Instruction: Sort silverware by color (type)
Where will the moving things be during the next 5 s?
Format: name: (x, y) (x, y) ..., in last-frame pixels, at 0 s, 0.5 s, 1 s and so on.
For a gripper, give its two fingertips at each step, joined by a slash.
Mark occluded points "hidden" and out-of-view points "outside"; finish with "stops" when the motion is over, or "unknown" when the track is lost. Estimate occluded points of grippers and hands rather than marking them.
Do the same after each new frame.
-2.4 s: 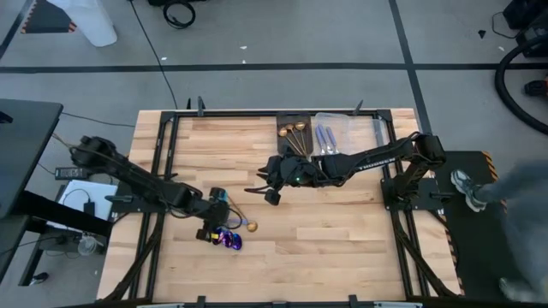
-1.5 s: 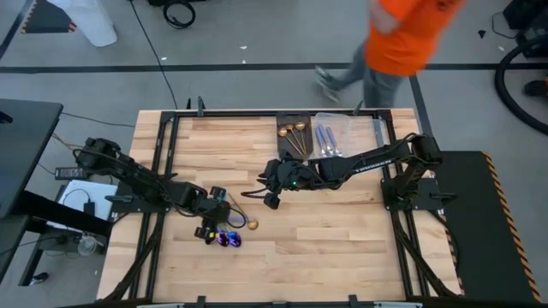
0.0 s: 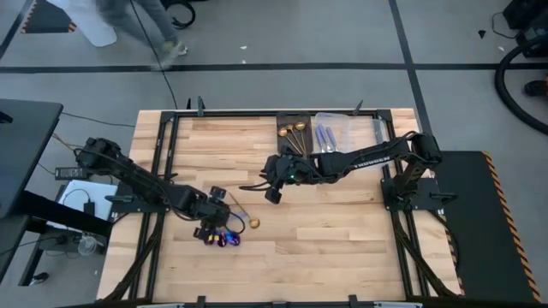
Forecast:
iridescent spoon: (228, 222) (227, 221) (227, 221) (228, 221) (232, 216) (240, 216) (246, 214) (251, 210) (254, 205) (254, 197) (255, 189)
robot's left gripper: (223, 213)/(219, 222) (229, 219)/(223, 227) (226, 220)/(220, 227) (224, 223)/(222, 225) (228, 217)/(228, 218) (238, 219)/(237, 220) (252, 207)/(252, 209) (259, 204)/(259, 205) (257, 208)/(256, 208) (260, 206)/(260, 206) (253, 190)/(253, 191)
robot's right gripper: (260, 175)/(262, 172) (258, 178)/(259, 175) (256, 183)/(257, 180) (255, 188)/(256, 184) (255, 183)/(256, 179) (256, 183)/(257, 180) (265, 184)/(267, 181) (273, 190)/(274, 187) (280, 183)/(282, 180) (287, 189)/(288, 185) (274, 197)/(275, 192)

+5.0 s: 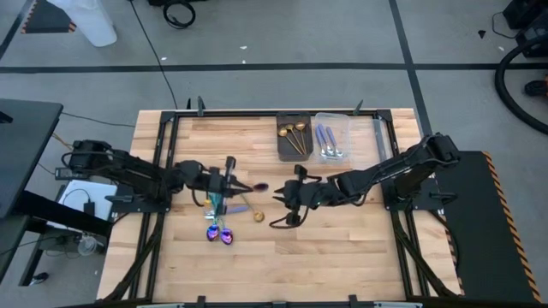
iridescent spoon: (255, 189) (258, 185) (261, 181) (266, 180) (269, 177) (276, 172) (294, 156) (310, 137) hidden hidden (366, 147)
robot's left gripper: (253, 190)/(253, 191) (257, 183)/(257, 183) (260, 182)/(259, 182) (265, 180)/(265, 181) (265, 177)/(265, 178) (265, 171)/(265, 181) (259, 191)/(259, 200) (257, 201)/(256, 210) stops
robot's right gripper: (274, 197)/(275, 192) (263, 191)/(264, 182) (259, 186)/(260, 178) (259, 184)/(259, 177) (259, 180)/(259, 179) (265, 179)/(265, 179) (288, 160)/(288, 160) (313, 141)/(313, 141) (337, 134)/(337, 134) (358, 140)/(358, 140) (371, 150)/(371, 150)

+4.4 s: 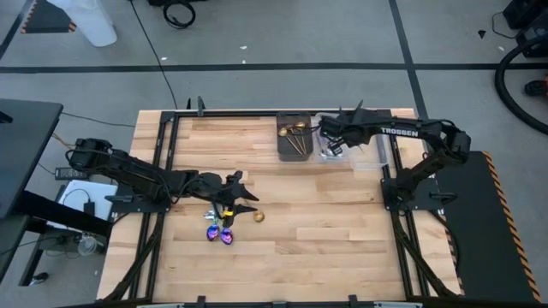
robot's left gripper: (258, 200)/(257, 210) (258, 200)/(257, 210) (258, 201)/(257, 210) (258, 208)/(256, 217) (255, 211)/(253, 220) (244, 212)/(242, 221) (229, 211)/(228, 219) (226, 213)/(224, 221) (225, 221)/(221, 230) stops
robot's right gripper: (354, 137)/(354, 137) (369, 150)/(369, 149) (373, 153)/(373, 152) (370, 157)/(371, 157) (365, 156)/(368, 155) (355, 148)/(358, 147) (342, 137)/(345, 135) (324, 136)/(327, 133) (297, 140)/(300, 137) (283, 159)/(285, 155) (277, 177)/(278, 174)

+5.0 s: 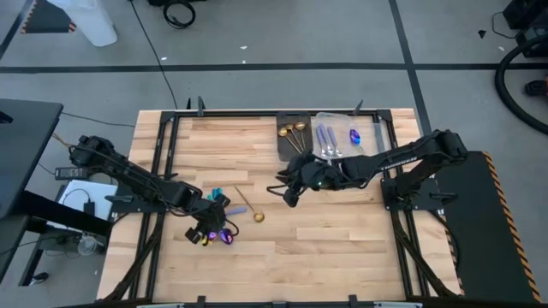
iridescent spoon: (221, 221) (221, 221) (221, 221) (227, 218) (232, 216) (242, 210) (252, 203) (256, 205) (257, 210) (256, 213) (256, 208)
robot's left gripper: (223, 223)/(217, 231) (225, 219)/(219, 226) (222, 221)/(219, 224) (219, 223)/(218, 224) (225, 221)/(224, 222) (242, 208)/(242, 210) (250, 200)/(249, 201) (254, 203)/(254, 205) (254, 210)/(254, 212) (256, 211)/(256, 213) (259, 206)/(259, 207)
robot's right gripper: (277, 177)/(278, 174) (272, 187)/(274, 183) (272, 189)/(273, 185) (270, 184)/(272, 181) (271, 184)/(272, 180) (274, 188)/(275, 184) (280, 193)/(281, 189) (284, 193)/(286, 190) (278, 192)/(279, 188) (276, 193)/(277, 189) (277, 202)/(278, 196)

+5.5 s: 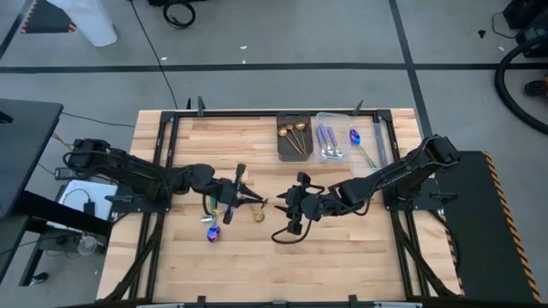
iridescent spoon: (256, 203) (253, 200) (251, 197) (251, 196) (250, 196) (252, 188) (254, 181) (258, 179) (265, 174) (270, 172) (273, 165)
robot's left gripper: (262, 200)/(262, 202) (261, 197)/(260, 199) (258, 193)/(258, 195) (258, 192)/(258, 194) (258, 193)/(257, 195) (259, 182)/(258, 184) (263, 176)/(263, 178) (264, 176)/(264, 178) (266, 173)/(266, 175) (266, 167)/(267, 176) (265, 179)/(265, 189)
robot's right gripper: (275, 206)/(277, 197) (266, 203)/(268, 193) (261, 196)/(262, 186) (260, 194)/(259, 183) (260, 198)/(257, 188) (260, 182)/(260, 172) (259, 185)/(259, 174) (258, 181)/(258, 177) (258, 179)/(258, 179) (263, 178)/(263, 177) (271, 177)/(272, 176)

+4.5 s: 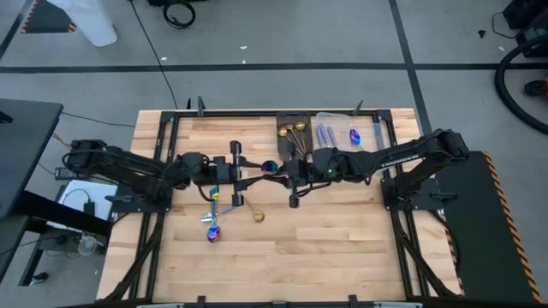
iridescent spoon: (270, 172) (273, 165) (278, 157) (295, 142) (312, 133) hidden (366, 141) (366, 147) stops
robot's left gripper: (266, 167)/(267, 176) (265, 179)/(265, 189) (260, 186)/(259, 195) (258, 187)/(258, 196) (258, 187)/(257, 196) (255, 188)/(255, 197) (253, 189)/(253, 198) (253, 192)/(252, 201) stops
robot's right gripper: (263, 178)/(263, 177) (271, 177)/(272, 176) (279, 169)/(279, 168) (300, 158)/(301, 157) (320, 146)/(321, 146) (345, 137)/(346, 137) (362, 140)/(363, 140) (375, 153)/(376, 153) (378, 157)/(378, 157) (372, 153)/(373, 153) (371, 159)/(372, 158)

